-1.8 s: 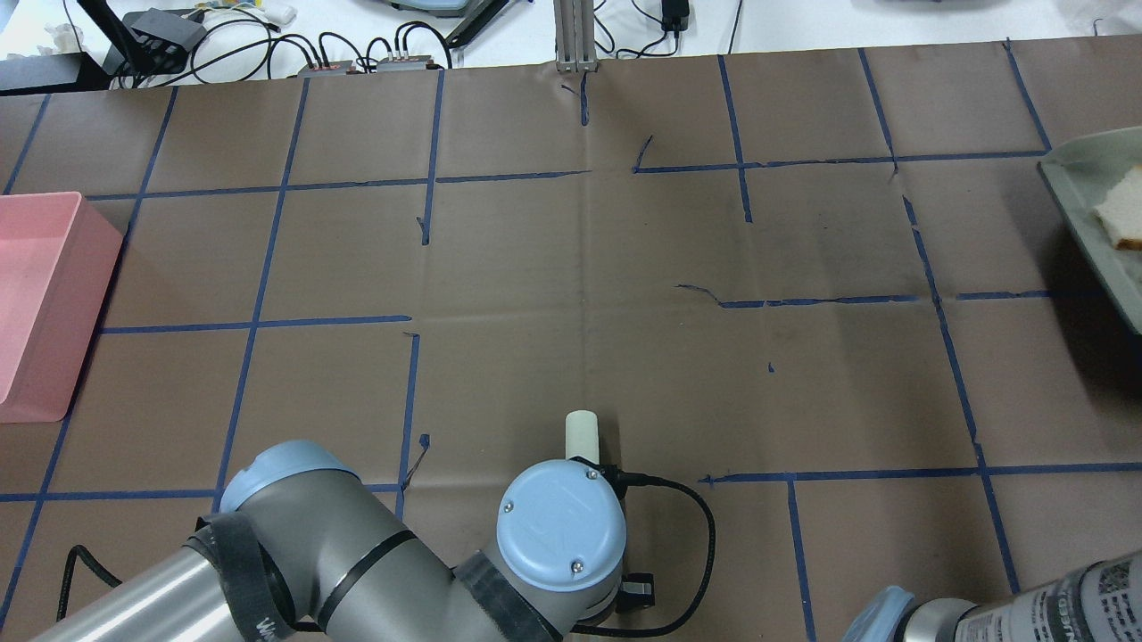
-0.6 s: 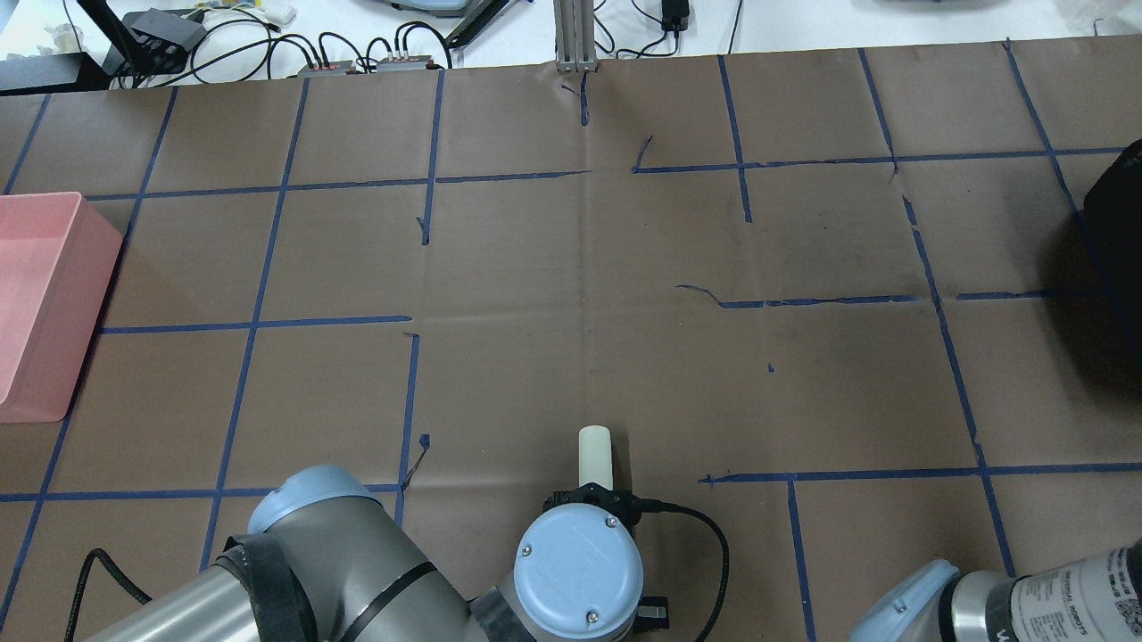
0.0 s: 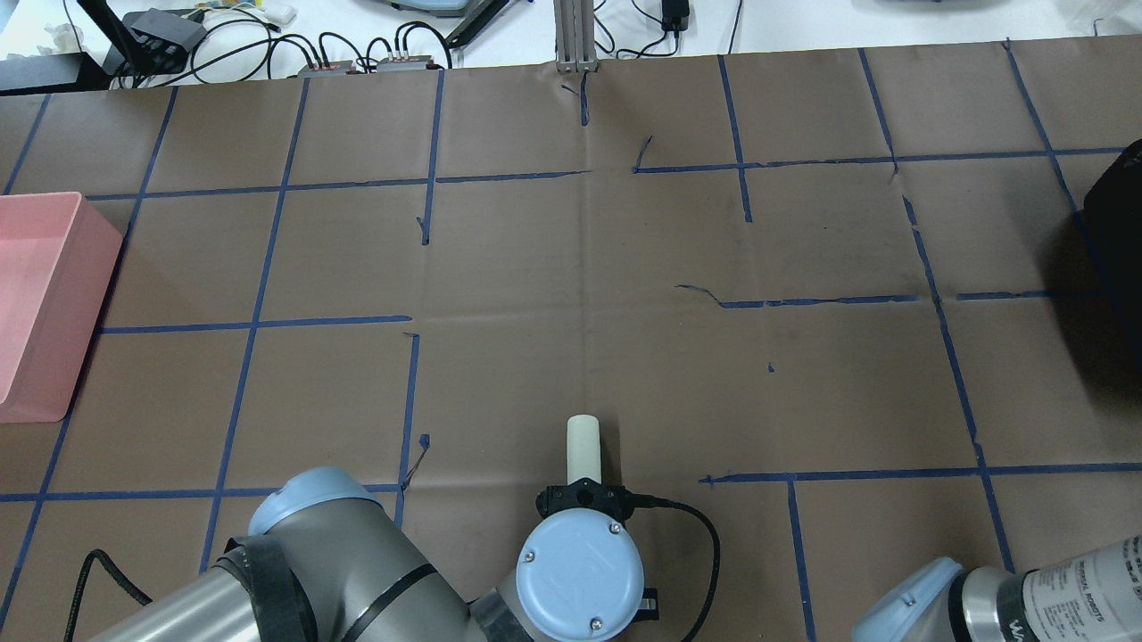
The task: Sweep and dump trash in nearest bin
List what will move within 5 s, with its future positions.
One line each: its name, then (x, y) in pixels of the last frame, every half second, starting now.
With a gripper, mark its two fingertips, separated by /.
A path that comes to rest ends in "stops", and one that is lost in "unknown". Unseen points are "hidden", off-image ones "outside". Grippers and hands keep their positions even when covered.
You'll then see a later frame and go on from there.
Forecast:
robot's left gripper: (574, 613)/(597, 613) (575, 614)/(598, 614) (574, 614)/(598, 614) (569, 615)/(602, 614) (559, 611)/(611, 610) (556, 585)/(630, 583) (527, 503)/(610, 502) (439, 434)/(522, 445) (354, 370)/(440, 379) (288, 338)/(383, 344) (256, 337)/(351, 342)

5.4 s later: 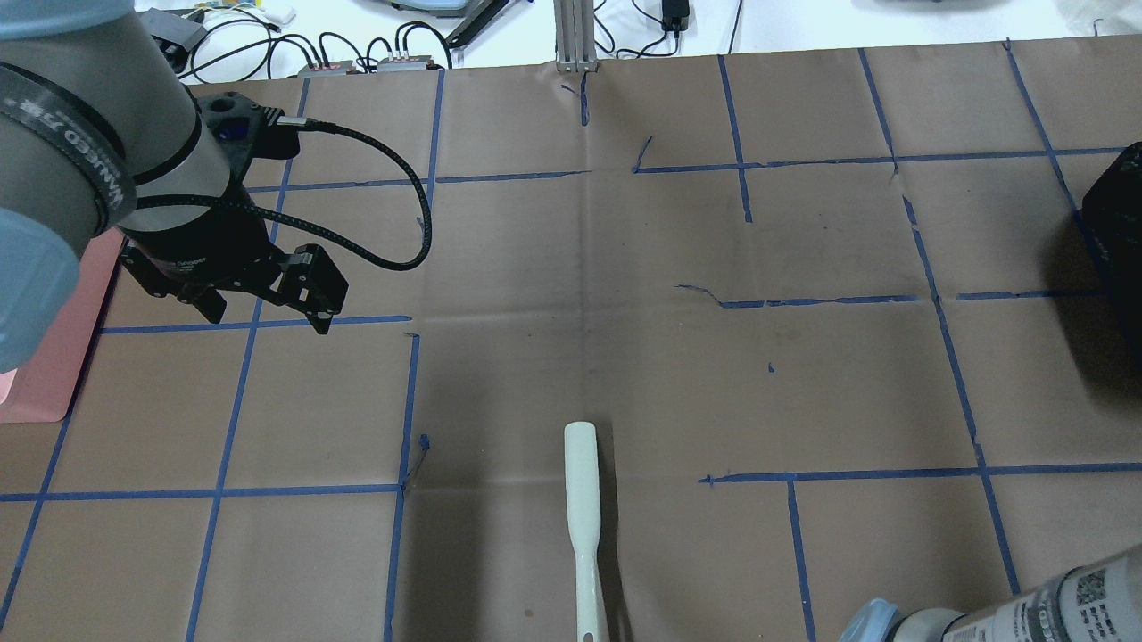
pale green dustpan: hidden hidden (1060, 88) (921, 74) (784, 74) (709, 99) (638, 123) (603, 152) (580, 185) (575, 216) (575, 218)
robot's left gripper: (225, 317)/(323, 326) (250, 325)/(344, 332) (266, 318)/(356, 331) (248, 317)/(339, 332) (246, 322)/(338, 336) (247, 322)/(338, 336) (249, 321)/(340, 335) (254, 323)/(346, 334) (270, 317)/(360, 322) (284, 307)/(372, 311) (282, 308)/(370, 312)
robot's right gripper: outside outside outside (1076, 48)/(1081, 16) (883, 97)/(898, 70) (768, 158)/(791, 142) (685, 203)/(710, 195) (628, 233)/(653, 229) (588, 259)/(612, 256) (579, 286)/(602, 283) (575, 281)/(597, 278)

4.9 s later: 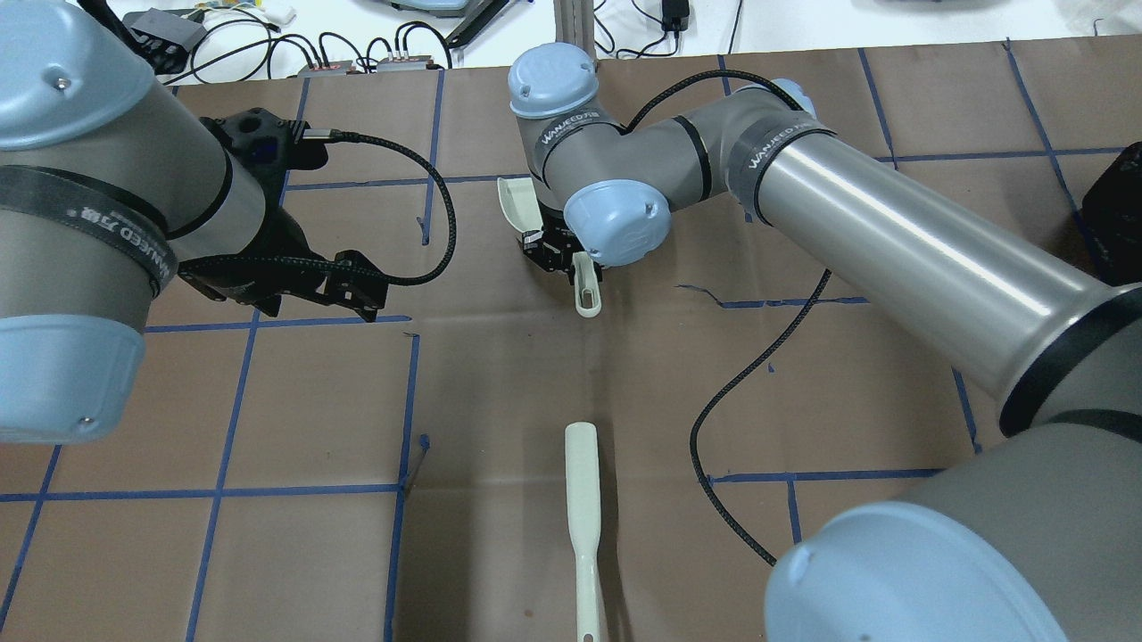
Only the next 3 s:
robot's left gripper: (282, 308)/(370, 312) (276, 303)/(365, 309) (260, 284)/(352, 290) (248, 289)/(343, 295) (252, 290)/(346, 295) stops
robot's right gripper: (575, 281)/(598, 278) (575, 281)/(597, 278) (571, 279)/(596, 276) (559, 256)/(623, 250) (609, 234)/(685, 227) (732, 227)/(819, 213) (819, 244)/(915, 232)

